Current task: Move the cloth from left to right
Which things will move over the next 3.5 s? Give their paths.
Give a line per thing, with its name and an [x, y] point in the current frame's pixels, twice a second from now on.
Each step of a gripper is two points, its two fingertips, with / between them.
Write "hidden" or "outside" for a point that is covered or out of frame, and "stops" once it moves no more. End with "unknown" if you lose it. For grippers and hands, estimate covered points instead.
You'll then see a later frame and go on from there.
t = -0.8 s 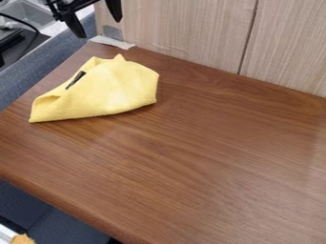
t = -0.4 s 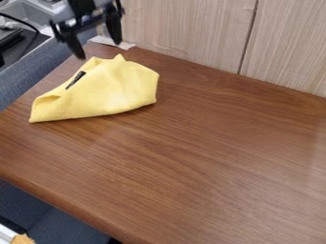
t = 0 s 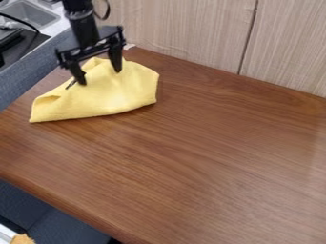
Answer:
yellow cloth: [100, 90] [97, 91] [100, 94] [133, 110] [159, 134] [167, 143] stops
black robot gripper: [84, 85]/[119, 72] [80, 98]/[111, 86] [81, 108]/[110, 96] [112, 124]/[143, 113] [131, 146]/[168, 137] [140, 134]/[181, 125] [135, 96]/[179, 83] [133, 95]/[176, 80]

